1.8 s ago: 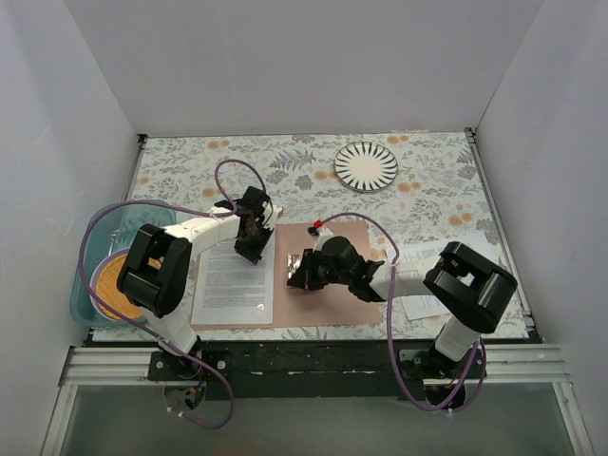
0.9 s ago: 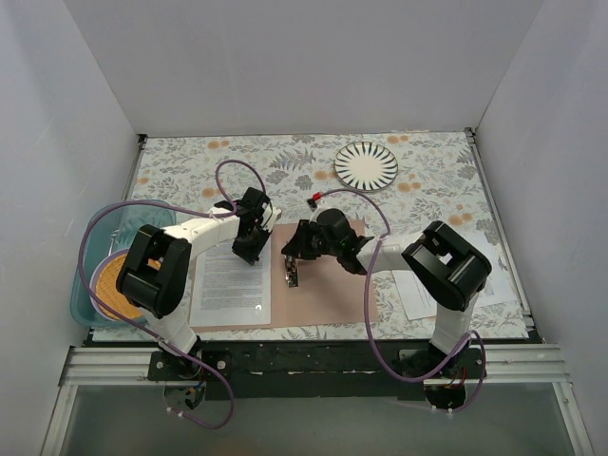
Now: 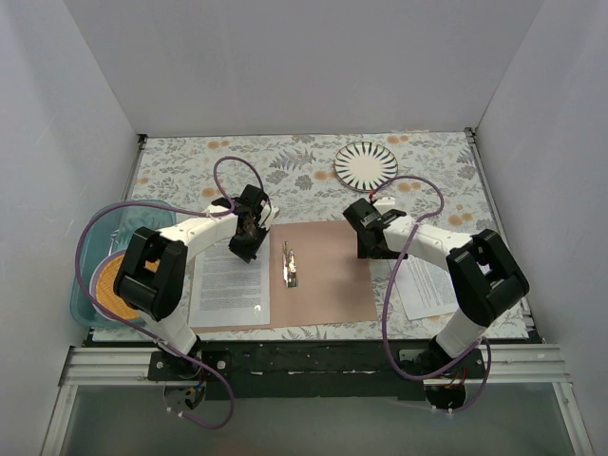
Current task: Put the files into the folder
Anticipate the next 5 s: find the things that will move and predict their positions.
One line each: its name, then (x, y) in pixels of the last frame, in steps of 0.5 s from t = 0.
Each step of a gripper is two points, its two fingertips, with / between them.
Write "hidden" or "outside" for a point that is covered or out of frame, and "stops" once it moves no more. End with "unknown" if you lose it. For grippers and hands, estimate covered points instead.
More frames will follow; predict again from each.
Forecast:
pink folder with metal clip: (282, 275) (282, 275) (282, 275) (282, 275) (282, 275) (282, 275) (282, 275) (277, 275) (265, 279) stops
printed paper sheet: (452, 273) (452, 273) (452, 274) (453, 275) (453, 275) (453, 269) (417, 258) (382, 253) (369, 259) stops
robot's left gripper: (248, 261)/(249, 261) (248, 261)/(250, 261) (249, 261)/(250, 262) (250, 261)/(251, 261) (250, 261)/(251, 262) (250, 261)/(251, 262) (250, 261)/(251, 262) (250, 261)/(251, 262) (253, 254)/(254, 254) (295, 233)/(296, 234) (330, 247)/(331, 248)
robot's right gripper: (373, 254)/(400, 255) (386, 253)/(409, 256) (391, 249)/(394, 250) (389, 253)/(389, 253) (396, 250)/(423, 259) (404, 255)/(426, 266) (378, 244)/(391, 252) (352, 249)/(364, 254) (339, 268)/(356, 266) (367, 261)/(389, 269) (368, 287)/(384, 302)

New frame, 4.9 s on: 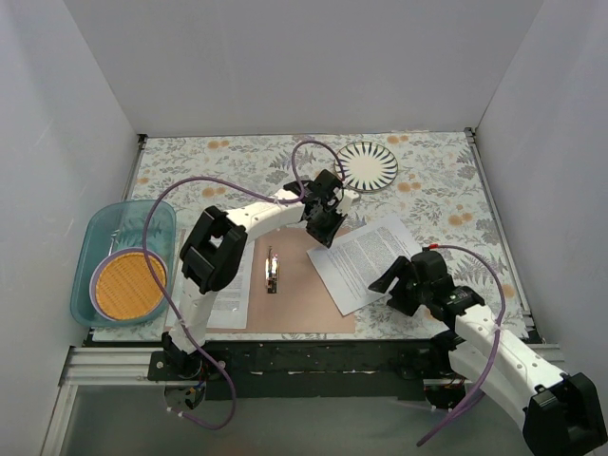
pink folder with metal clip: (263, 279) (263, 279) (263, 279) (256, 284) (253, 285) stops
printed paper sheet: (369, 263) (369, 263) (368, 260) (359, 244) (360, 248) (357, 246) (353, 243) stops
robot's left gripper: (329, 246)/(330, 247) (325, 249)/(326, 250) (324, 249)/(325, 250) (317, 254)/(318, 255) (315, 254)/(316, 255) (313, 255)/(314, 256) (313, 256)/(314, 256) (313, 256)/(314, 256) (313, 256)/(314, 256) (313, 256)/(314, 257) (313, 247)/(314, 248)
robot's right gripper: (370, 286)/(387, 301) (357, 288)/(371, 304) (354, 285)/(368, 300) (364, 259)/(379, 273) (368, 272)/(382, 286) (366, 270)/(377, 282) (366, 266)/(374, 278) (364, 261)/(370, 271) (363, 268)/(369, 276) (357, 260)/(363, 265) (364, 262)/(364, 262)

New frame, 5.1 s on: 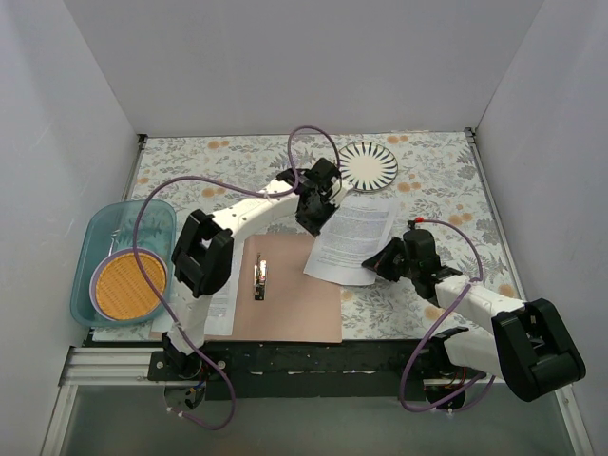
pink folder with metal clip: (251, 286) (251, 286) (251, 286) (254, 285) (275, 282) (283, 279) stops
printed paper sheet: (352, 239) (338, 242) (331, 247) (328, 251) (327, 253) (329, 257) (332, 259) (334, 268) (335, 270) (335, 277) (333, 275)
robot's left gripper: (314, 234)/(316, 235) (238, 255)/(239, 256) (247, 280)/(248, 280) (253, 286)/(254, 287) (276, 283)/(277, 284) (286, 279)/(286, 279) (286, 278)/(287, 278) stops
robot's right gripper: (364, 263)/(364, 263) (353, 262)/(353, 262) (348, 266)/(348, 266) (345, 272)/(345, 272) (346, 270)/(346, 270) (353, 273)/(353, 273) (352, 275)/(352, 275) (356, 286)/(356, 286) (357, 291)/(357, 291) (357, 298)/(357, 298) (353, 301)/(353, 301)

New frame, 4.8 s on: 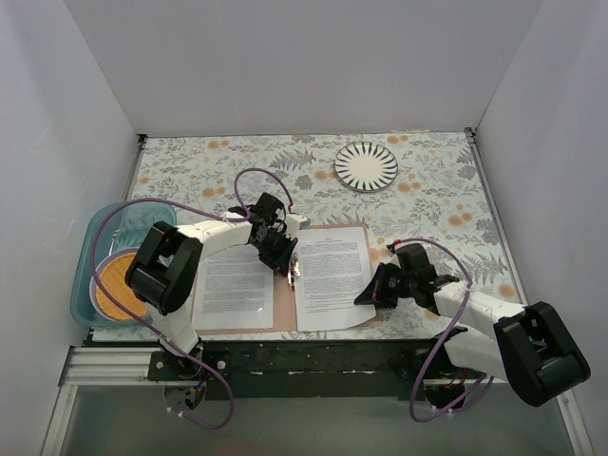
robot's left gripper: (286, 274)/(287, 274) (286, 273)/(287, 274) (286, 273)/(286, 273) (285, 273)/(286, 273) (285, 273)/(286, 273) (285, 273)/(286, 273) (283, 272)/(284, 273) (282, 268)/(283, 269) (281, 241)/(296, 249) (282, 247)/(295, 252) (283, 246)/(292, 249)
robot's right gripper: (355, 301)/(355, 301) (352, 296)/(352, 296) (352, 291)/(352, 291) (353, 295)/(353, 295) (348, 293)/(358, 296) (356, 295)/(378, 298) (361, 267)/(362, 267) (323, 264)/(323, 264) (320, 270)/(320, 270) stops

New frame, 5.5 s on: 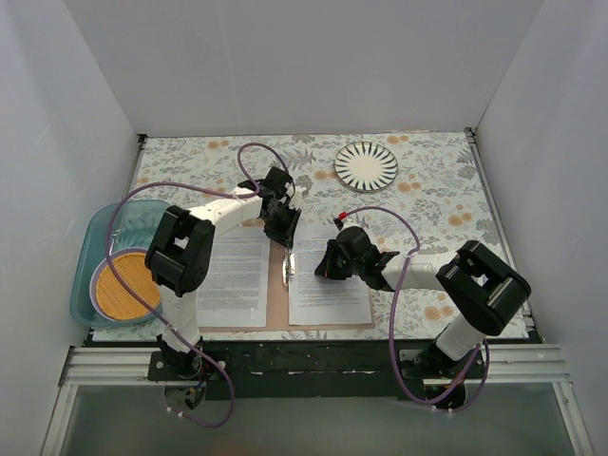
robot's left gripper: (289, 246)/(292, 247) (289, 249)/(291, 250) (287, 260)/(289, 261) (288, 274)/(291, 275) (293, 250)/(297, 251) (286, 254)/(289, 255) stops
robot's right gripper: (317, 271)/(317, 271) (317, 272)/(317, 272) (317, 272)/(317, 272) (316, 273)/(316, 273) (316, 273)/(316, 273) (315, 273)/(315, 273) (316, 278)/(316, 278) (307, 266)/(307, 266) (283, 264)/(283, 264) (275, 273)/(275, 273) (274, 277)/(274, 277)

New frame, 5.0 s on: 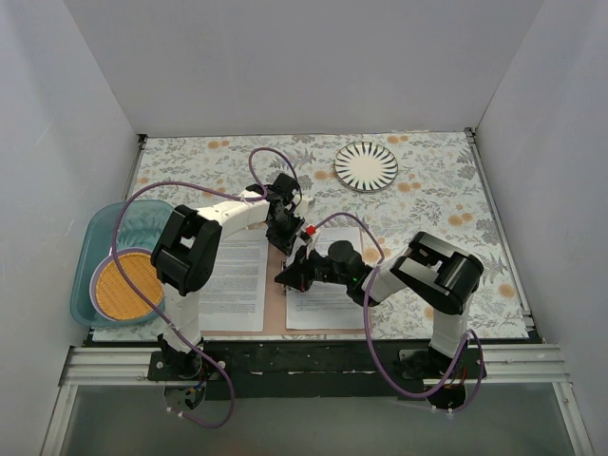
robot's right gripper: (274, 278)/(274, 278) (274, 282)/(274, 282) (277, 286)/(277, 286) (277, 289)/(277, 289) (278, 290)/(278, 290) (280, 292)/(280, 292) (278, 289)/(278, 289) (280, 288)/(280, 288) (281, 294)/(281, 294) (277, 291)/(277, 291) (274, 283)/(276, 281)

